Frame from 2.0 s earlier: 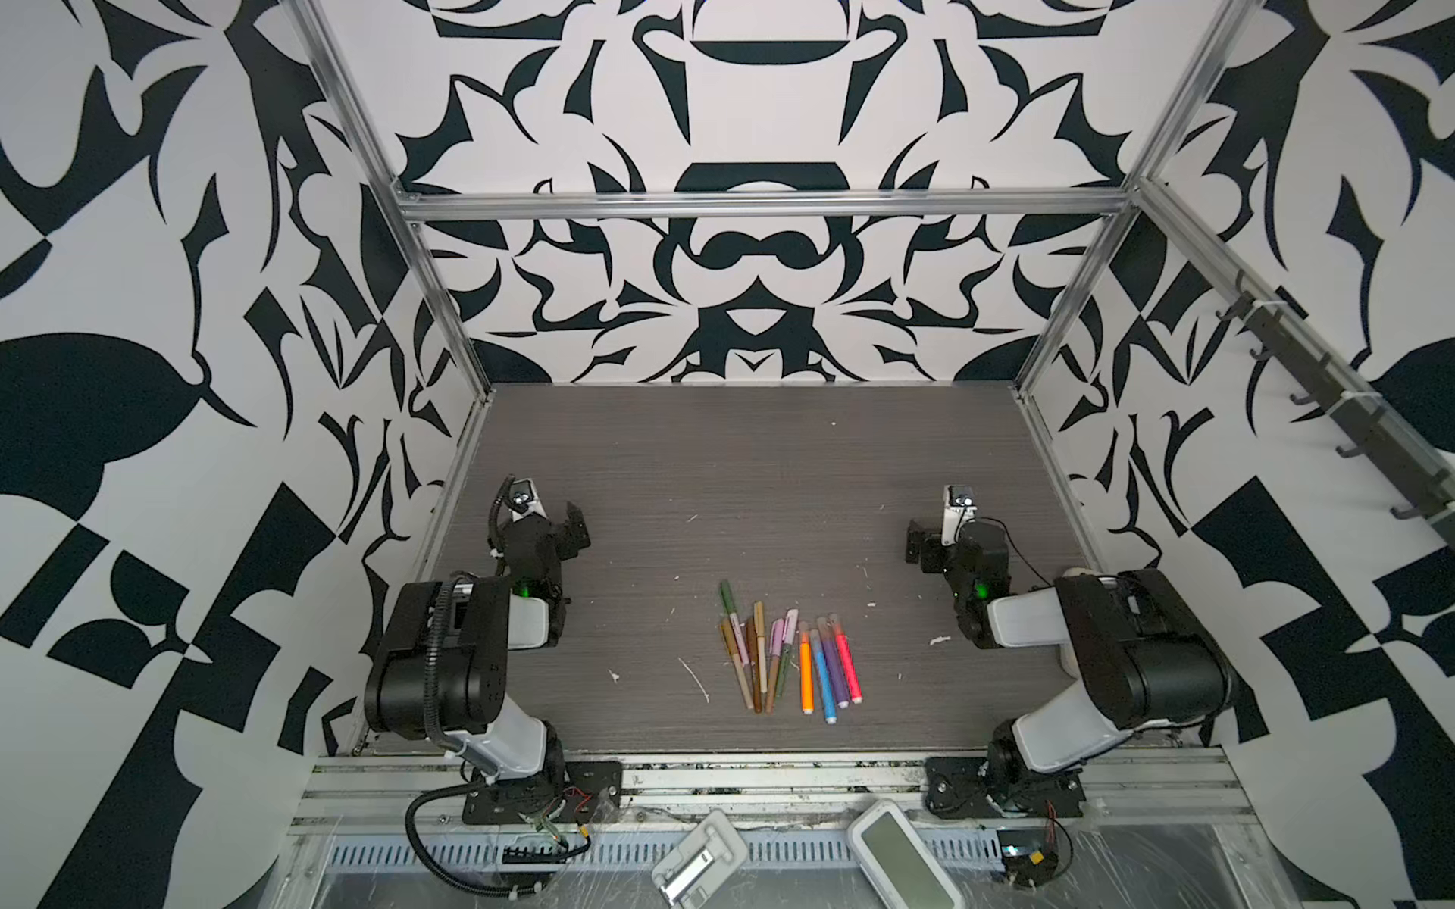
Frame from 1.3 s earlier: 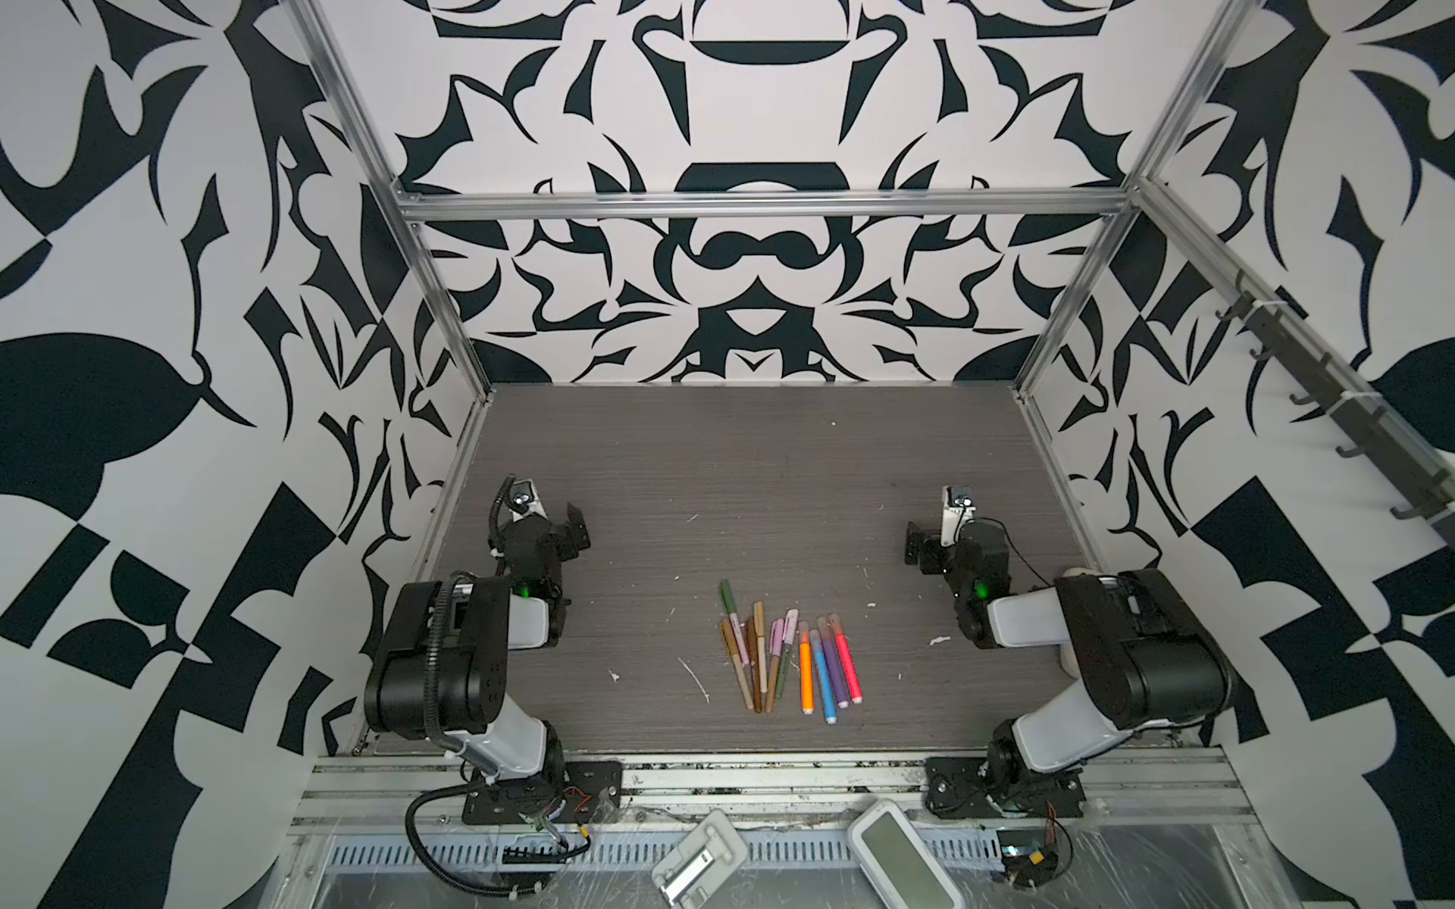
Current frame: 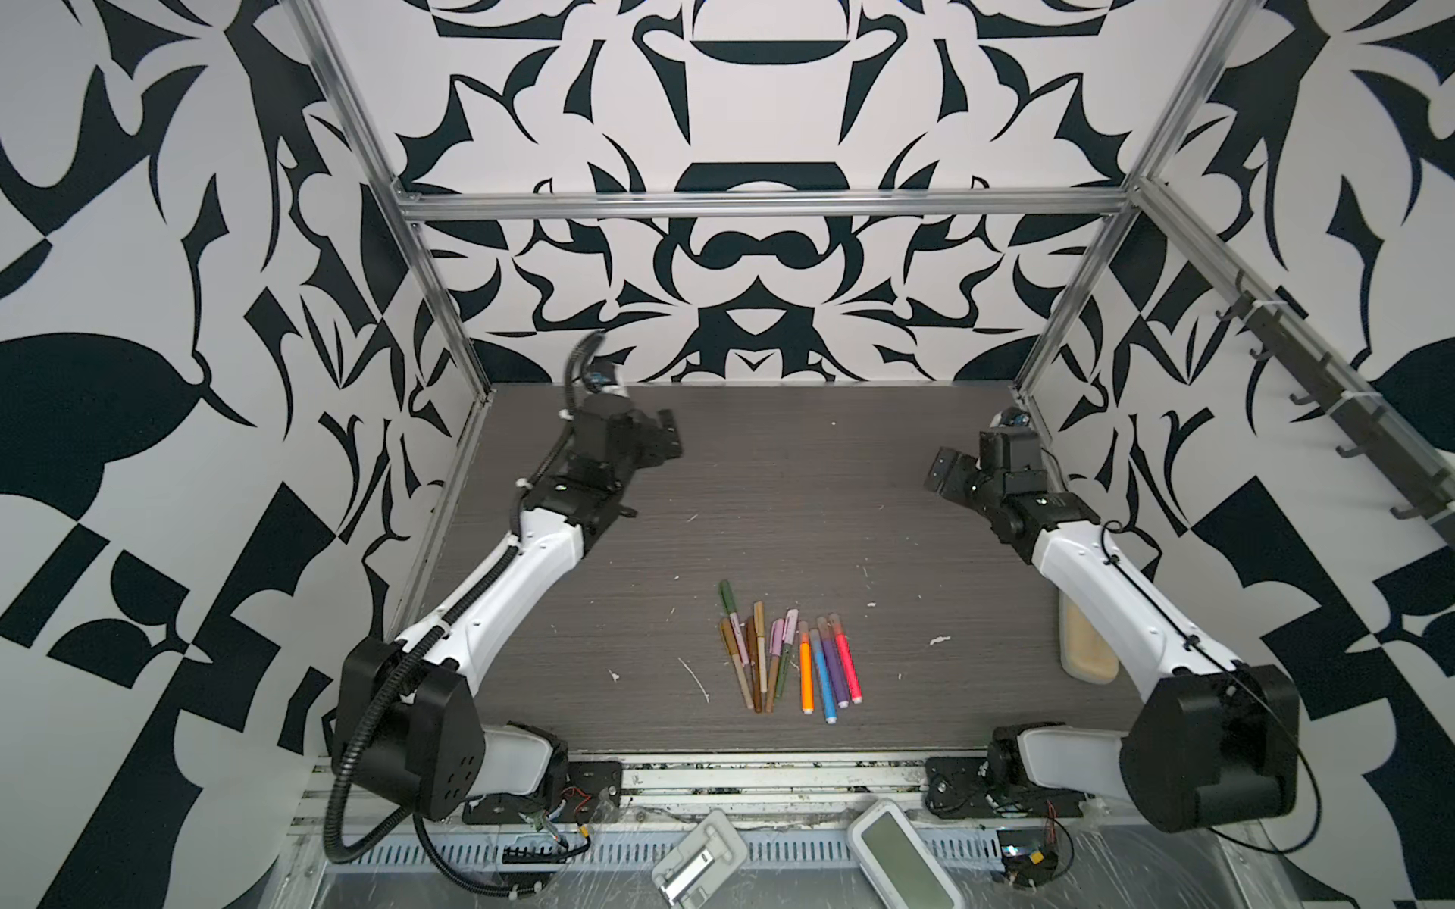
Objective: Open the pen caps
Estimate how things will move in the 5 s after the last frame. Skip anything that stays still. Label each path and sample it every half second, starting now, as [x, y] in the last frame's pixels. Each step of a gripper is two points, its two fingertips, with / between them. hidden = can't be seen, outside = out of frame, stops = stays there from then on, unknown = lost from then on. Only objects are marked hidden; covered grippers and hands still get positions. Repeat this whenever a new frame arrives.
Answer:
robot's left gripper: [613, 425]/[671, 415] [669, 506]/[726, 493] [663, 546]/[713, 505] [744, 554]/[805, 521] [802, 513]/[871, 478] [783, 530]/[849, 493] [723, 576]/[784, 535] [654, 594]/[716, 550] [645, 584]/[709, 539] [621, 591]/[684, 561] [633, 581]/[697, 557]
robot's right gripper: [935, 464]/[991, 485] [853, 606]/[905, 606] [868, 630]/[916, 630] [870, 669]/[918, 659] [884, 685]/[936, 669] [888, 692]/[943, 666] [876, 706]/[923, 692] [872, 728]/[917, 722] [874, 719]/[915, 717] [896, 716]/[925, 717] [860, 681]/[879, 680]

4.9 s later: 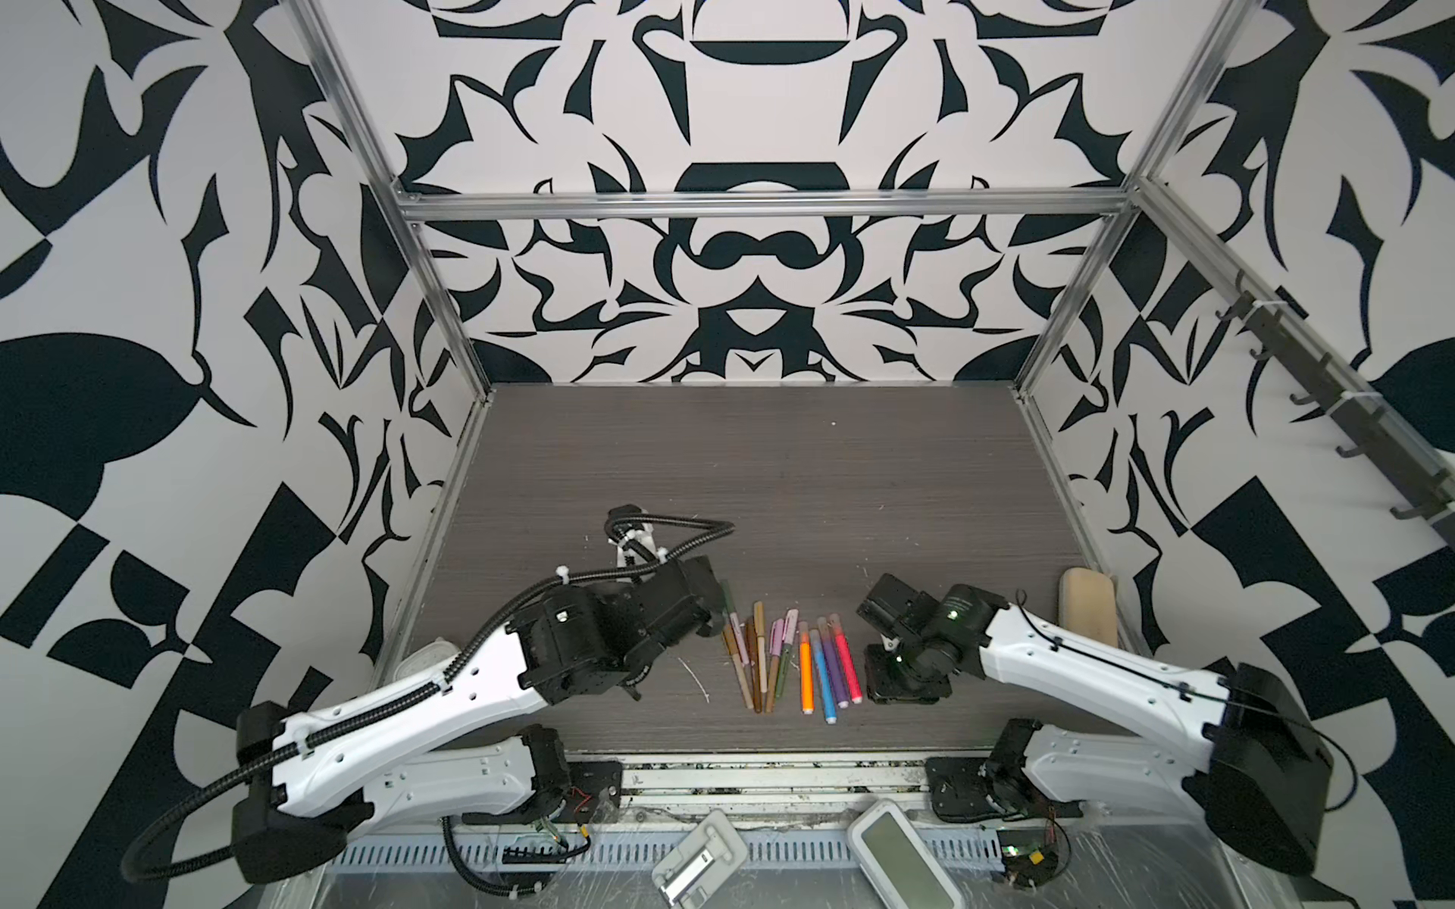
red marker: [846, 661] [846, 661] [849, 661] [850, 661] hidden hidden [776, 594] [777, 585] [779, 578] [780, 573] [790, 582]
translucent red marker cap: [834, 625] [834, 625] [834, 625] [834, 625] hidden hidden [760, 557] [761, 552] [763, 547] [764, 541] [745, 502]
robot's left gripper: [641, 583]/[708, 566] [642, 591]/[701, 561] [659, 591]/[714, 559] [667, 588]/[723, 559] [677, 591]/[733, 562] [738, 563]/[775, 533] [759, 556]/[779, 538] [764, 554]/[775, 543] [765, 554]/[773, 549] [770, 548]/[777, 543] [760, 529]/[767, 523]
robot's right gripper: [869, 694]/[893, 694] [850, 663]/[870, 660] [852, 675]/[870, 672] [868, 689]/[885, 686] [873, 688]/[881, 686] [801, 640]/[807, 639] [778, 620]/[784, 620] [782, 611]/[788, 612] [784, 609]/[793, 609] [780, 598]/[791, 599] [775, 584]/[781, 584]

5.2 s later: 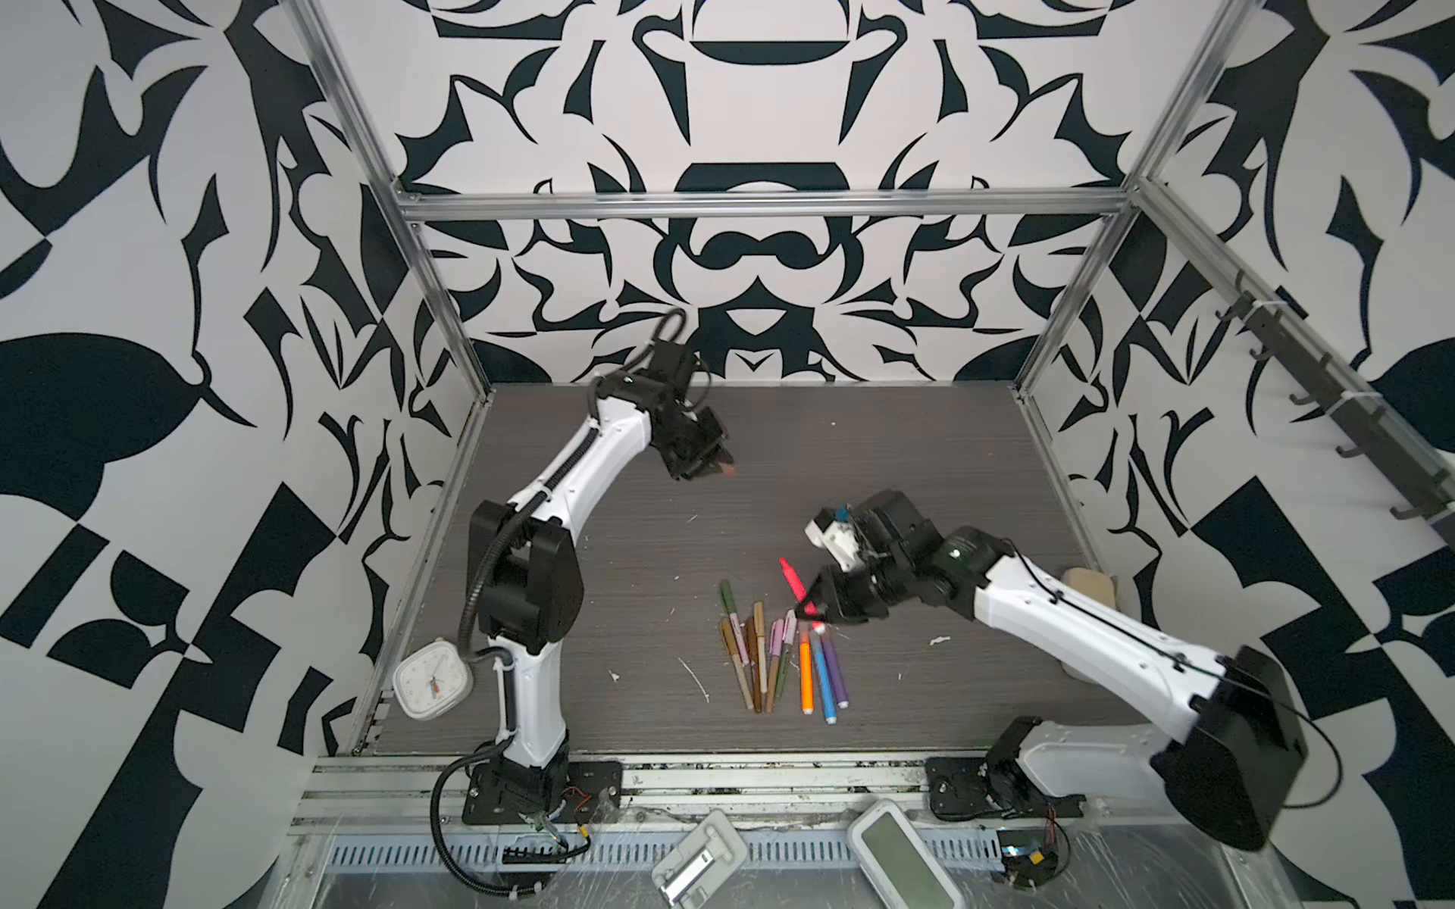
red marker: [800, 593] [832, 620] [852, 609] [859, 581] [866, 553] [871, 534] stops
translucent red marker cap: [725, 466] [671, 502] [659, 545] [663, 551] [666, 556] [668, 559] [668, 559] [668, 559] hidden [668, 559] hidden
robot's left gripper: [725, 468]/[732, 463] [667, 504]/[674, 501] [658, 549]/[665, 546] [667, 560]/[678, 556] [664, 556]/[684, 549] [654, 532]/[677, 520] [655, 555]/[677, 542] [654, 581]/[677, 568] [651, 564]/[672, 552] [669, 576]/[689, 560] [709, 534]/[729, 522]
robot's right gripper: [796, 612]/[802, 612] [828, 640]/[834, 641] [848, 629]/[855, 629] [853, 630]/[861, 630] [864, 607]/[872, 607] [872, 541]/[879, 540] [858, 549]/[883, 548] [860, 566]/[892, 564] [879, 579]/[908, 577] [864, 674]/[887, 673] [830, 672]/[854, 669]

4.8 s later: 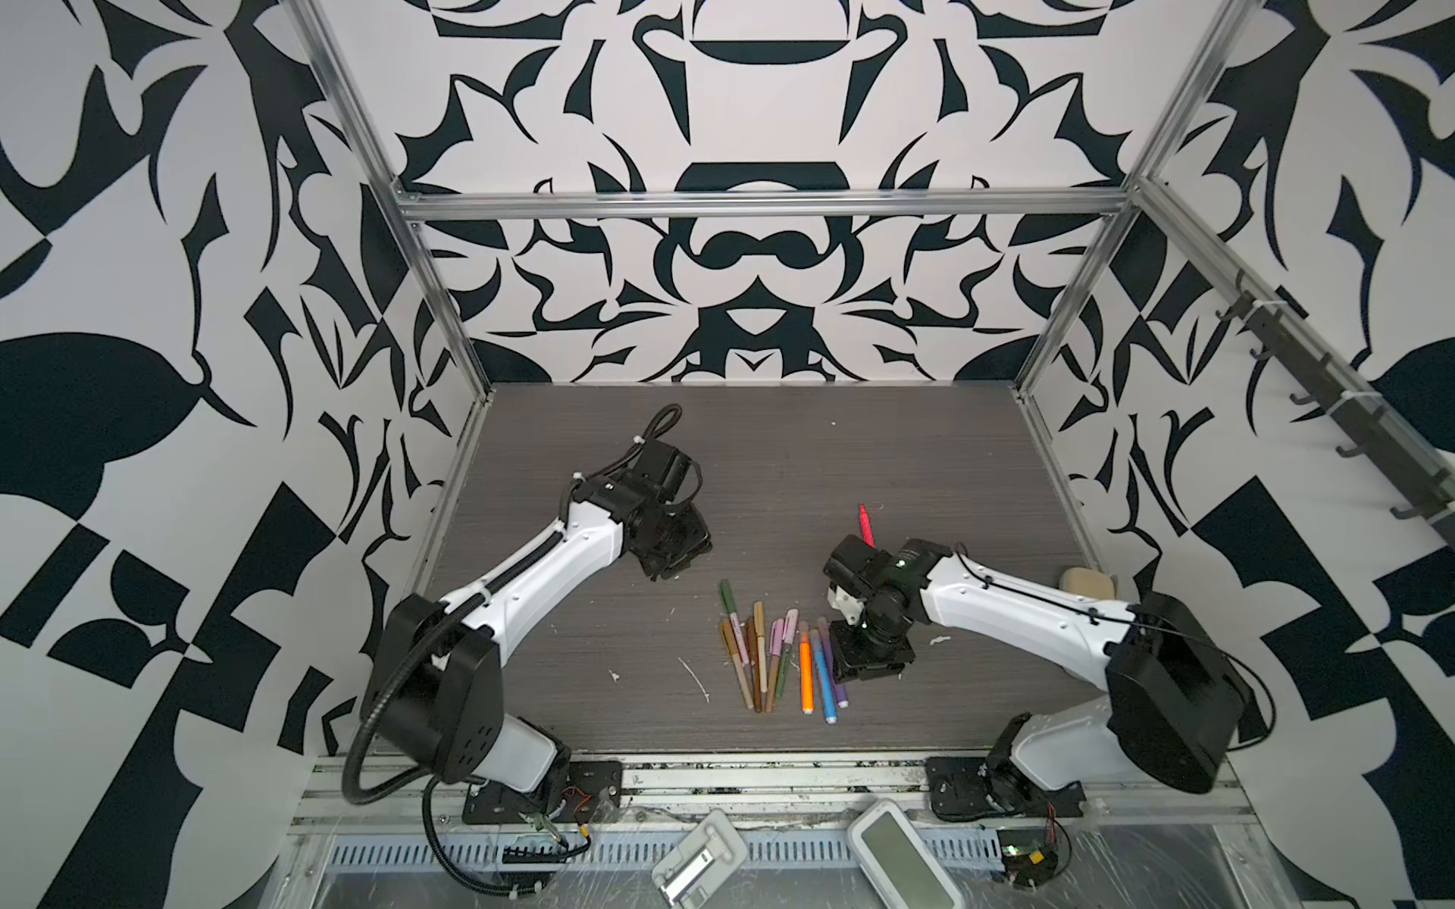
purple marker: [832, 666] [832, 666] [832, 666] [832, 666] hidden hidden [750, 579] [757, 571] stops
translucent purple marker cap: [823, 627] [823, 627] [823, 627] [823, 627] hidden hidden [746, 548] stops
robot's left gripper: [690, 562]/[710, 548] [713, 531]/[734, 520] [721, 537]/[740, 526] [722, 537]/[742, 526] [715, 537]/[735, 525] [728, 543]/[750, 527] [745, 540]/[766, 523] [744, 532]/[767, 516] [741, 541]/[764, 525] [747, 537]/[760, 528] [755, 539]/[761, 535]
robot's right gripper: [836, 679]/[859, 676] [841, 663]/[862, 661] [838, 668]/[859, 667] [835, 687]/[853, 686] [841, 692]/[853, 692] [791, 633]/[799, 633] [746, 603]/[753, 604] [752, 593]/[758, 595] stops

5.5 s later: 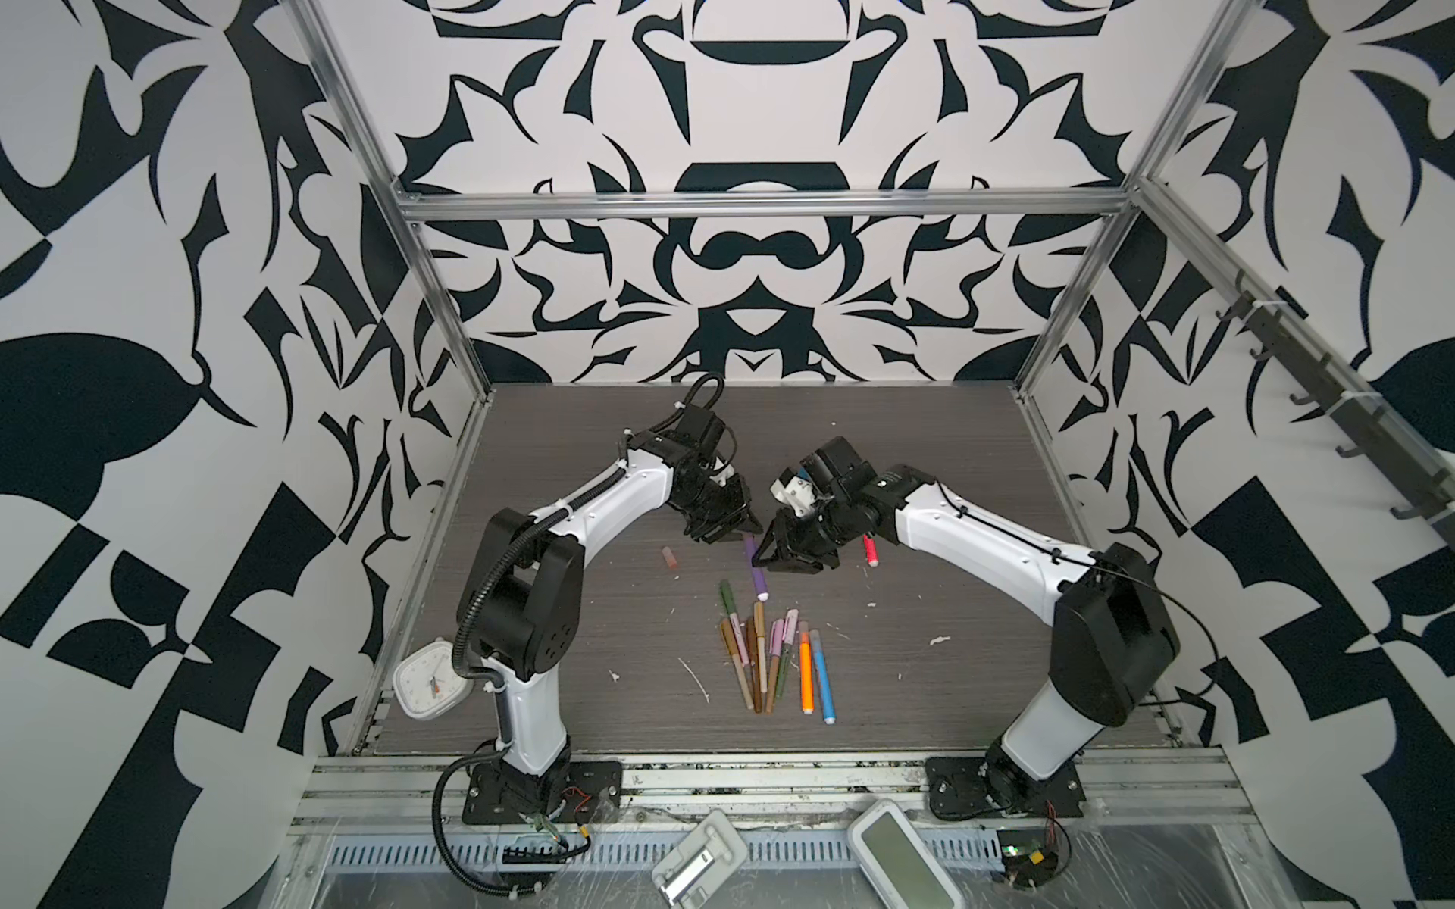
purple marker: [757, 566] [757, 566] [759, 549] [785, 612] [807, 601] [813, 599] [816, 598] [815, 599] [814, 600] [859, 559] [887, 527]
translucent purple marker cap: [750, 539] [750, 539] [748, 522] [679, 487] [649, 543] [649, 557] [654, 563] stops
robot's left gripper: [756, 537]/[762, 533] [756, 537]/[762, 533] [755, 519]/[761, 515] [678, 478]/[683, 473] [649, 549]/[655, 546] [649, 560]/[655, 557] [655, 567]/[662, 564] [655, 569]/[663, 566] [654, 570]/[665, 565] [654, 562]/[666, 557] [669, 531]/[679, 526]
robot's right gripper: [753, 563]/[766, 568] [748, 567]/[760, 571] [752, 558]/[758, 559] [773, 635]/[779, 635] [801, 606]/[806, 607] [807, 609]/[813, 609] [810, 605]/[816, 605] [810, 605]/[816, 605] [809, 607]/[815, 608] [836, 573]/[841, 575] [889, 537]/[895, 539]

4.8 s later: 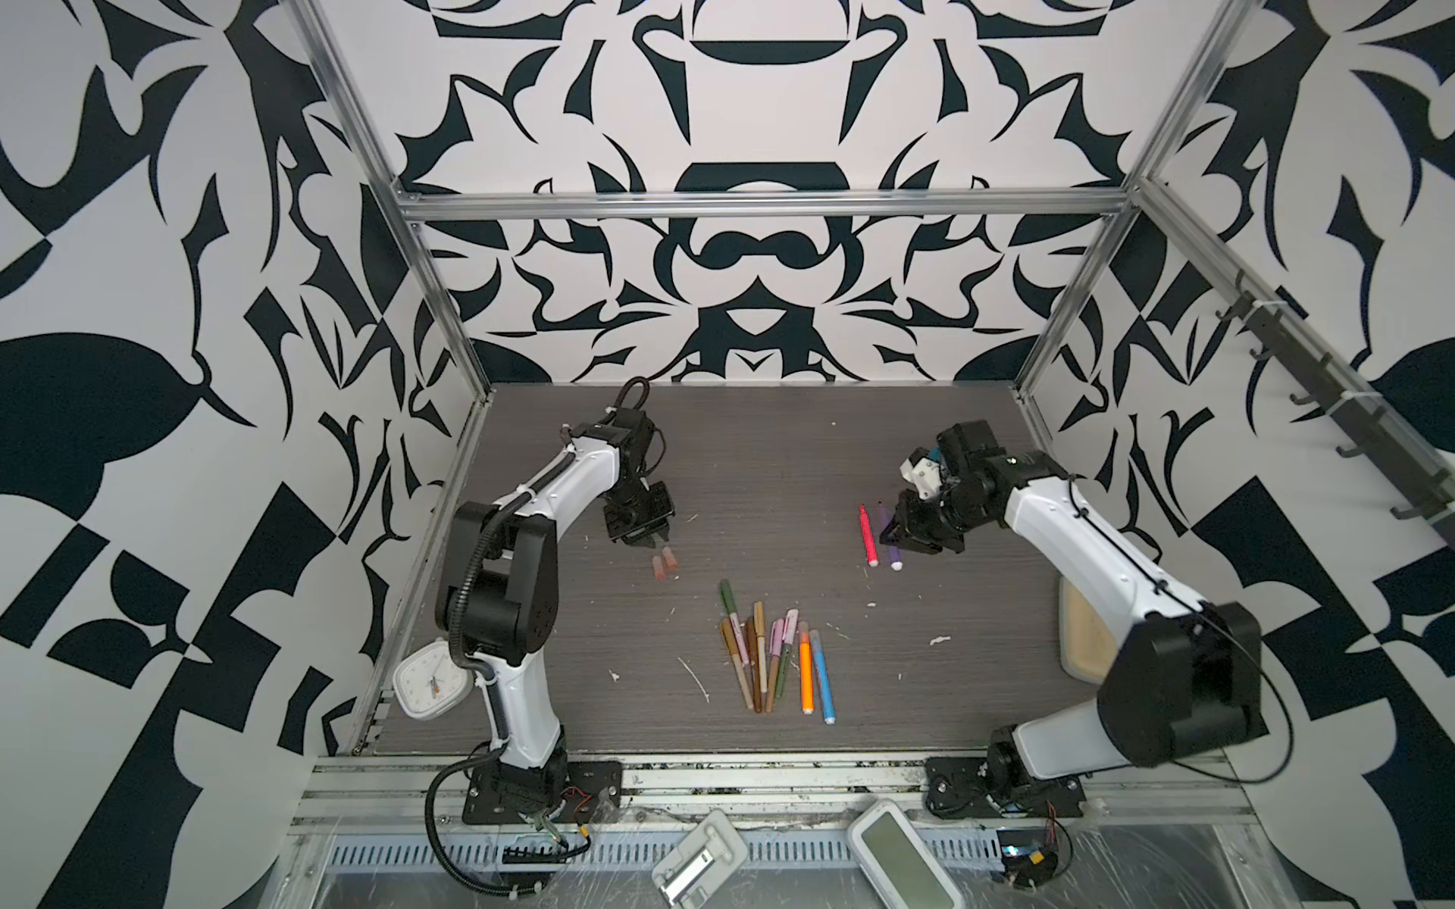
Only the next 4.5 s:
robot's left gripper: [656, 544]/[668, 539] [690, 515]/[697, 509] [689, 502]/[705, 489] [672, 432]/[703, 399] [668, 435]/[699, 399] [666, 441]/[694, 403] [663, 448]/[690, 410] [647, 469]/[671, 428] [645, 485]/[671, 443] [647, 488]/[673, 446]
robot's right gripper: [882, 540]/[888, 542] [879, 523]/[884, 525] [879, 529]/[885, 530] [875, 527]/[888, 531] [867, 530]/[888, 538] [862, 536]/[882, 545] [876, 534]/[898, 541] [821, 662]/[845, 656] [809, 699]/[834, 693] [820, 715]/[840, 711]

